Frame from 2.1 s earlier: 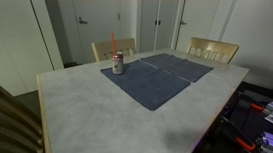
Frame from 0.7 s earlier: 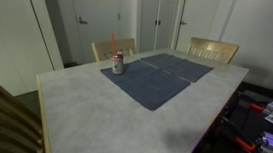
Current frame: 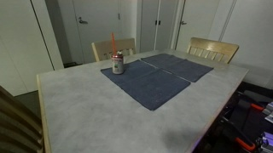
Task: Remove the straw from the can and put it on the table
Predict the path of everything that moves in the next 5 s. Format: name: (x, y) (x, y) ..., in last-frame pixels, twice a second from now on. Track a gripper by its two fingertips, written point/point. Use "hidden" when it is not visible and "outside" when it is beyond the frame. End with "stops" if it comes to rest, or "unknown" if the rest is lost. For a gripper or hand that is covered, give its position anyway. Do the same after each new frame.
gripper: outside (131, 7)/(128, 4) (124, 21)/(122, 20) (120, 28)/(118, 28) (119, 30)/(117, 30) (115, 28)/(112, 30) (116, 33)/(113, 34) (116, 38)/(113, 39) (114, 39)/(111, 40) (114, 43)/(112, 44) (113, 44)/(113, 44)

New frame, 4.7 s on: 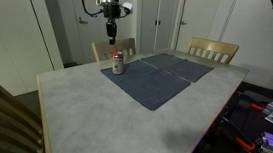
orange straw: (115, 53) (116, 53) (116, 51) (114, 47) (112, 43) (112, 39) (114, 35) (115, 32) (117, 29) (120, 25) (129, 25)
gripper: (113, 44)/(112, 44) (113, 44)/(113, 44) (113, 42)/(113, 42) (112, 37)/(112, 37) (110, 33)/(109, 33) (109, 28)/(108, 28) (110, 24)/(110, 24) (112, 21)/(112, 21) (114, 16)/(113, 17) (115, 12)/(115, 12) (127, 7)/(126, 8)

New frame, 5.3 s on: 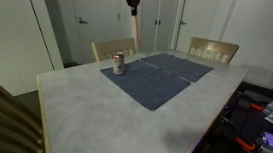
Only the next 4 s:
orange straw: (137, 27) (135, 36) (132, 40) (136, 46) (140, 51) (142, 51) (142, 55) (142, 73) (142, 77)
gripper: (134, 15)/(134, 15) (135, 25)/(134, 26) (133, 31)/(132, 31) (138, 36)/(136, 37) (141, 44)/(139, 44) (142, 42)/(141, 43) (142, 48)/(140, 49) (145, 49)/(138, 51) (144, 39)/(130, 43)

